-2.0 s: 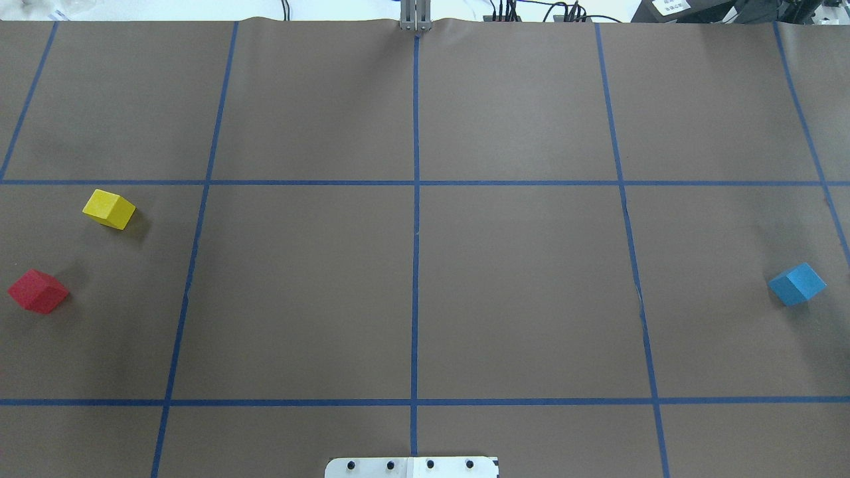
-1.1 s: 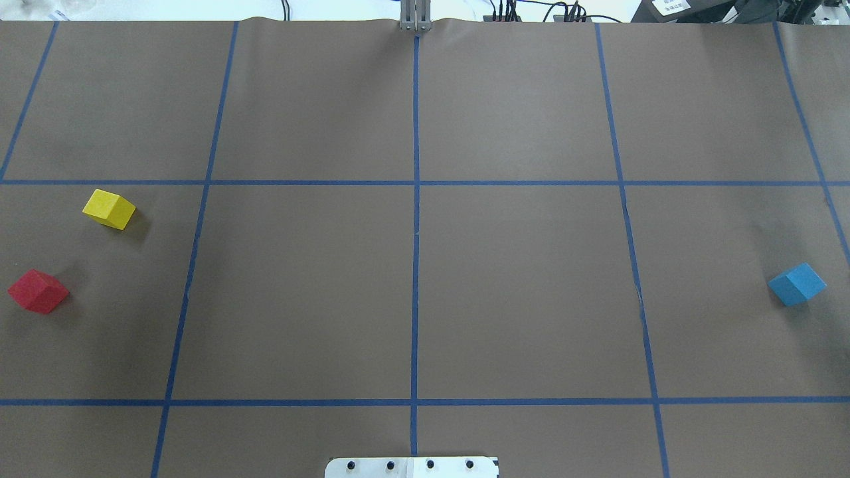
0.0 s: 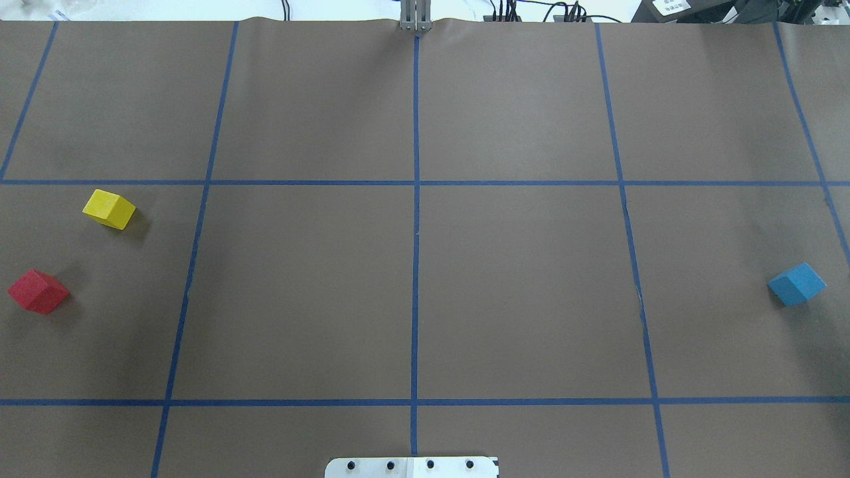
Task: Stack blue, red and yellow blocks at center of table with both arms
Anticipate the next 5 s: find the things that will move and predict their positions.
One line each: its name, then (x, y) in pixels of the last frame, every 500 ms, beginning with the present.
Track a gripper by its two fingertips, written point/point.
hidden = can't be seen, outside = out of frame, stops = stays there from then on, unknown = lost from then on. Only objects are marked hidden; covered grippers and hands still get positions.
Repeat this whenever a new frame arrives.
blue block: (797, 284) (797, 284) (797, 284) (797, 284) (796, 284) (792, 281) (762, 262) (609, 201) (496, 203) (432, 213) (418, 226)
robot's right gripper: outside (811, 256)/outside (787, 272)/(827, 251) (781, 280)/(820, 259) (774, 277)/(808, 259) (769, 272)/(790, 262) (718, 224)/(742, 215) (591, 187)/(618, 178) (455, 179)/(483, 177) (413, 195)/(440, 194) (405, 207)/(431, 206)

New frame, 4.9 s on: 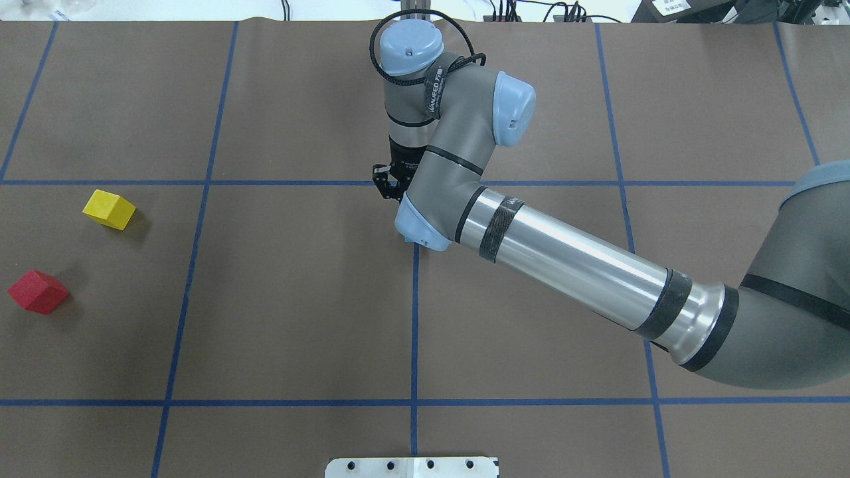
red block: (39, 291) (39, 291) (39, 291) (39, 291) (39, 291) (39, 291) (39, 291) (39, 291) (39, 291) (40, 290) (73, 279)
robot's left gripper: outside outside outside outside outside outside outside/(9, 292) outside/(31, 294) (6, 267)/(42, 295) (12, 277)/(46, 305) (23, 284)/(47, 304)
robot's right gripper: (405, 206)/(432, 205) (401, 210)/(428, 209) (392, 210)/(435, 209) (396, 173)/(446, 175) (470, 152)/(521, 154) (525, 157)/(576, 156) (537, 163)/(587, 161) (542, 165)/(592, 163) stops

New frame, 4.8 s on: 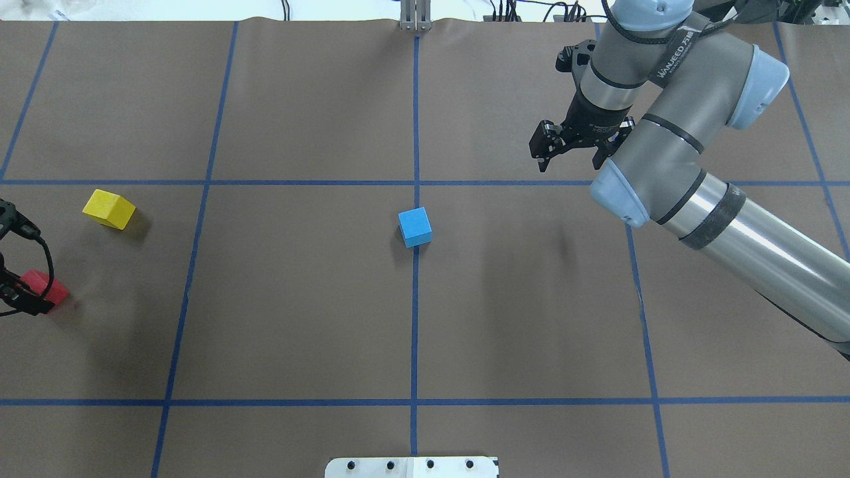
red block: (41, 289) (113, 267) (185, 244) (260, 222) (366, 215) (420, 211) stops
robot's left gripper: (15, 280)/(48, 307) (31, 287)/(52, 302) (58, 262)/(84, 274) (248, 223)/(283, 227) (381, 215)/(414, 212) (411, 223)/(441, 216) (407, 220)/(436, 213) (401, 217)/(430, 210) (401, 217)/(429, 210) (392, 215)/(438, 203) (377, 182)/(432, 174)
robot's right gripper: (543, 167)/(592, 165) (548, 156)/(598, 154) (574, 141)/(623, 138) (617, 132)/(666, 126) (682, 124)/(730, 114) (717, 126)/(764, 114) stops

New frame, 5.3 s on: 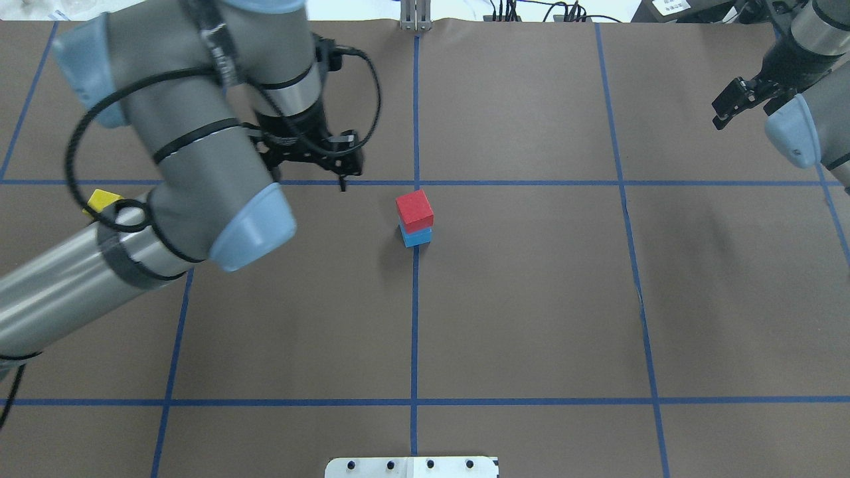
yellow block: (109, 208) (109, 208) (109, 208) (109, 208) (109, 208) (109, 208) (109, 208) (109, 208) (109, 208) (113, 211) (145, 191)
robot's left gripper: (285, 181)/(346, 186) (137, 195)/(192, 210) (102, 176)/(148, 194) (74, 169)/(120, 187) (69, 174)/(115, 190) (75, 177)/(121, 191) (79, 179)/(125, 190) (90, 188)/(136, 198) (88, 201)/(133, 211) (103, 208)/(129, 214) (119, 191)/(152, 196)

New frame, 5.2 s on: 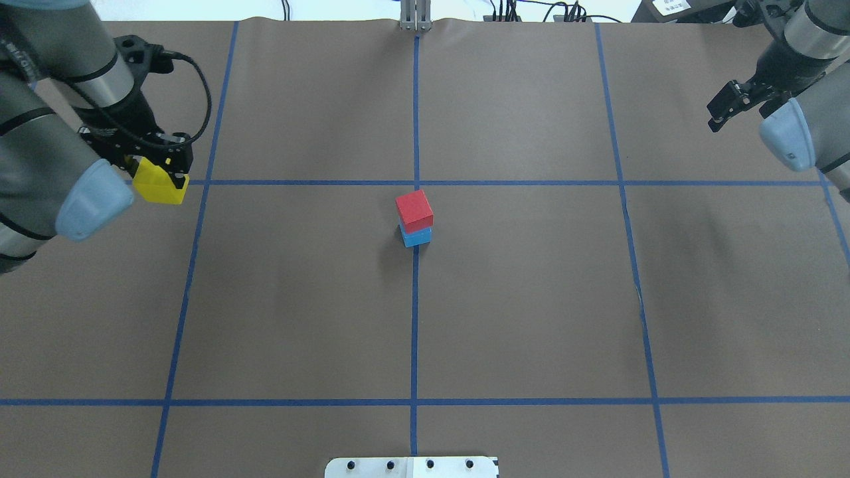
yellow block: (161, 181) (331, 162) (397, 178) (424, 189) (421, 188) (417, 190) (414, 196) stops
robot's left gripper: (155, 179)/(189, 183) (316, 164)/(352, 162) (397, 190)/(429, 181) (409, 199)/(439, 189) (402, 196)/(432, 186) (401, 200)/(430, 190) (398, 203)/(428, 193) (389, 203)/(437, 187) (350, 182)/(407, 170) (126, 171)/(184, 179) outside
robot's right gripper: (714, 128)/(761, 116) (720, 126)/(769, 114) (722, 125)/(771, 113) (723, 126)/(772, 114) (723, 127)/(771, 115) (723, 127)/(772, 115) (724, 128)/(772, 116) (724, 128)/(772, 116) (731, 123)/(780, 112) (755, 119)/(806, 110) (796, 133)/(849, 127)

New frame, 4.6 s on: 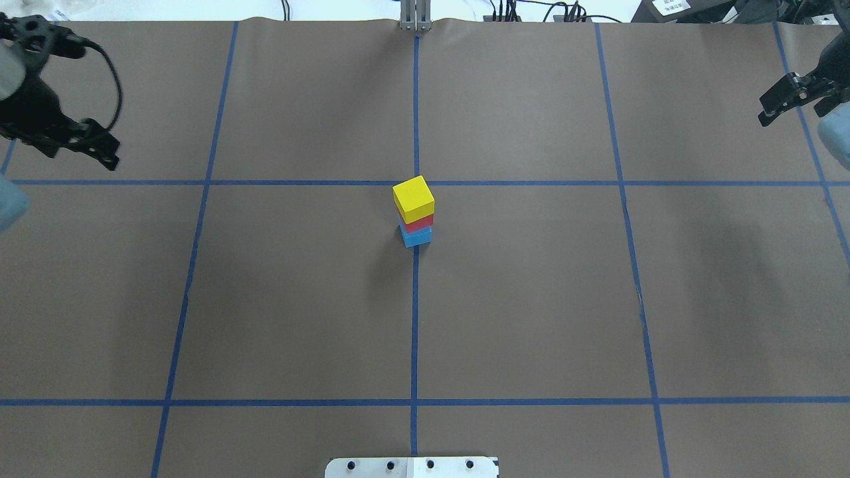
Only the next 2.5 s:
robot's left gripper: (55, 152)/(112, 165) outside outside outside outside outside
robot's right gripper: (763, 122)/(815, 113) (807, 137)/outside outside outside outside outside

